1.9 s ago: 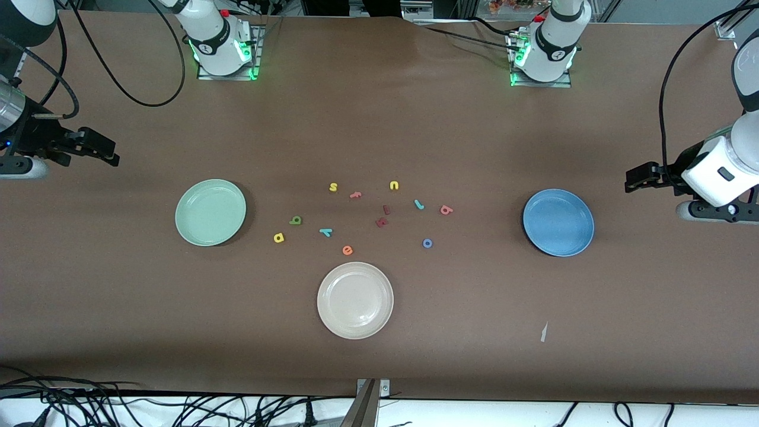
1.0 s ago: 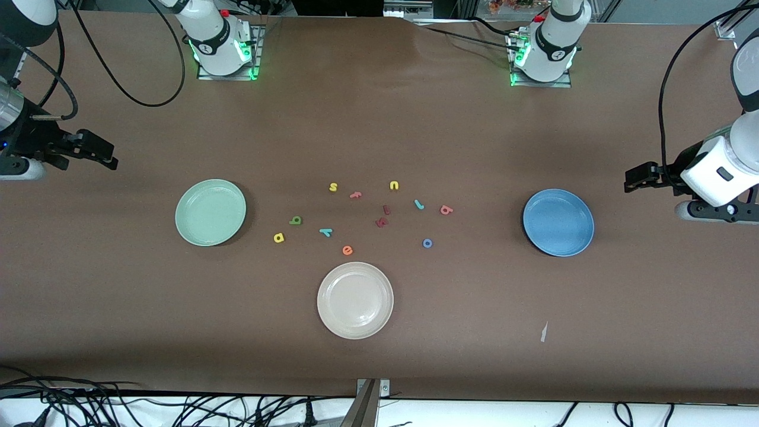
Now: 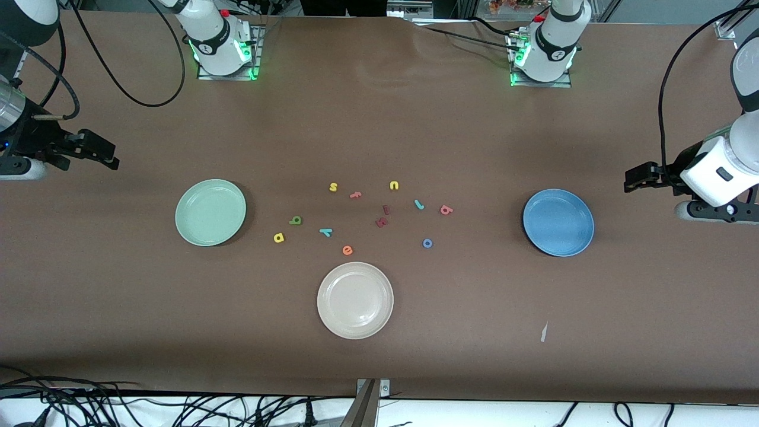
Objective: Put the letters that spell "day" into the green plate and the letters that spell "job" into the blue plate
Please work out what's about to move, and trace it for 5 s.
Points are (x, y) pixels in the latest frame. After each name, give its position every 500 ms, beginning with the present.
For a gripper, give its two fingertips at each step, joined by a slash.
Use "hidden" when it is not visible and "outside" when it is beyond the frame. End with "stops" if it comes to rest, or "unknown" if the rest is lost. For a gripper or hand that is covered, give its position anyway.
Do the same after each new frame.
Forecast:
robot's left gripper: (627, 188)/(673, 191) (627, 188)/(672, 190) (627, 188)/(672, 190) (627, 188)/(672, 190) (627, 188)/(672, 190) (627, 188)/(672, 190) (627, 188)/(672, 190) (627, 188)/(672, 190) (626, 188)/(672, 190) (626, 188)/(672, 190) (610, 187)/(655, 190)
robot's right gripper: (70, 166)/(115, 166) (70, 166)/(115, 166) (70, 166)/(115, 166) (70, 166)/(115, 166) (71, 166)/(116, 166) (71, 166)/(116, 165) (71, 166)/(116, 166) (74, 166)/(119, 166) (82, 167)/(127, 165) (83, 166)/(128, 165) (138, 175)/(179, 176)

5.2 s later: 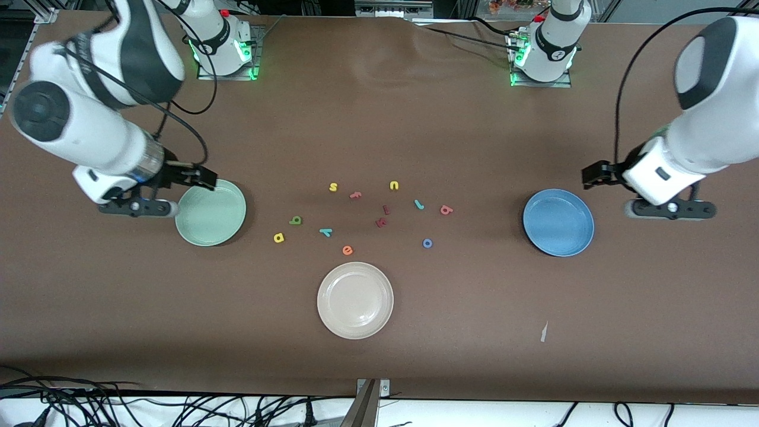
robot's left gripper: (585, 185)/(630, 186) (507, 190)/(546, 189) (421, 187)/(452, 180) (404, 198)/(431, 184) (405, 206)/(430, 191) (404, 211)/(426, 198) (407, 212)/(422, 203) (412, 210)/(418, 206) (413, 211)/(417, 208) (446, 222)/(451, 220) (505, 225)/(511, 225)
robot's right gripper: (171, 185)/(211, 187) (225, 212)/(257, 225) (250, 230)/(272, 250) (271, 226)/(288, 247) (273, 229)/(286, 244) (276, 233)/(284, 242) (269, 232)/(275, 239) (209, 209)/(218, 215) (213, 202)/(227, 212) (232, 195)/(256, 217) (290, 212)/(308, 237)

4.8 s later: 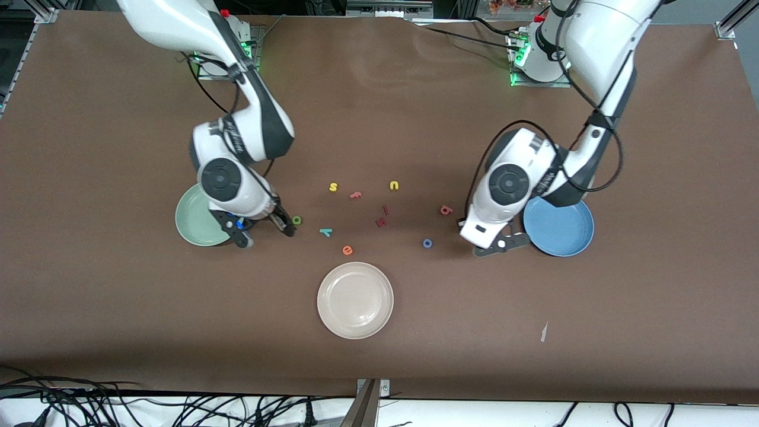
teal letter y: (326, 232) hidden hidden hidden hidden hidden hidden hidden (209, 213) stops
robot's left gripper: (476, 226)/(481, 225) (530, 225)/(535, 224) (546, 218)/(554, 218) (500, 218)/(529, 215) (434, 207)/(463, 197) (432, 217)/(459, 206) (435, 216)/(455, 207) (437, 216)/(450, 209) (439, 215)/(447, 211) (440, 215)/(447, 211) (444, 221)/(452, 217)
robot's right gripper: (267, 200)/(288, 225) (306, 214)/(323, 238) (316, 216)/(333, 239) (316, 219)/(331, 238) (323, 228)/(328, 234) (312, 230)/(317, 236) (252, 224)/(259, 229) (201, 211)/(209, 215) (202, 202)/(227, 214) (259, 204)/(283, 221) (285, 211)/(305, 230)

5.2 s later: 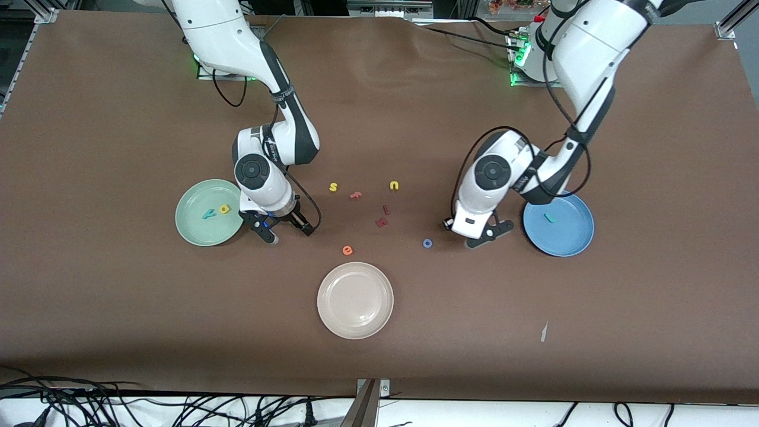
robot's left gripper: (457, 227)/(465, 223) (517, 229)/(527, 227) (544, 224)/(555, 223) (527, 227)/(558, 225) (448, 228)/(480, 220) (423, 239)/(452, 228) (419, 247)/(444, 236) (418, 246)/(435, 238) (422, 245)/(431, 240) (425, 250)/(433, 246) (475, 245)/(485, 242)
robot's right gripper: (288, 212)/(306, 230) (294, 221)/(301, 227) (249, 214)/(257, 220) (205, 195)/(214, 199) (200, 187)/(221, 198) (177, 199)/(210, 210) (117, 187)/(156, 191) (114, 182)/(155, 182) (95, 178)/(138, 174) (58, 156)/(104, 153) (54, 148)/(101, 146)

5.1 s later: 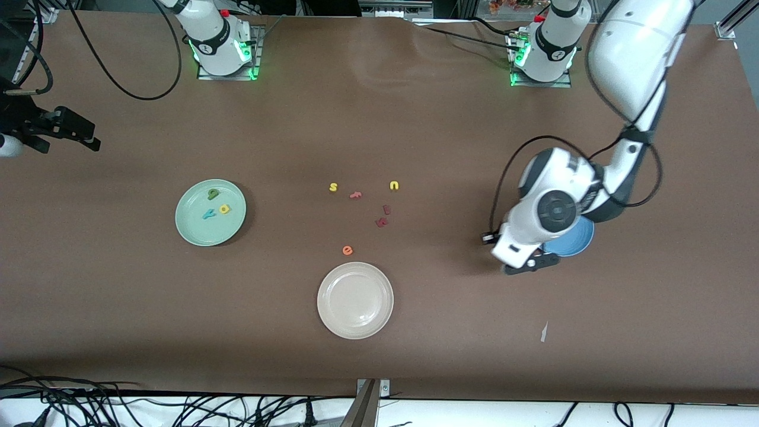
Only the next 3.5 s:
robot's left gripper: (494, 239)/(503, 237) (543, 220)/(552, 219) (563, 218)/(589, 217) (586, 207)/(624, 205) (628, 191)/(672, 184) (633, 157)/(677, 155) (641, 160)/(686, 159) (642, 163)/(687, 162)
robot's right gripper: (51, 149)/(97, 147) (55, 151)/(101, 149) (63, 152)/(109, 149) stops

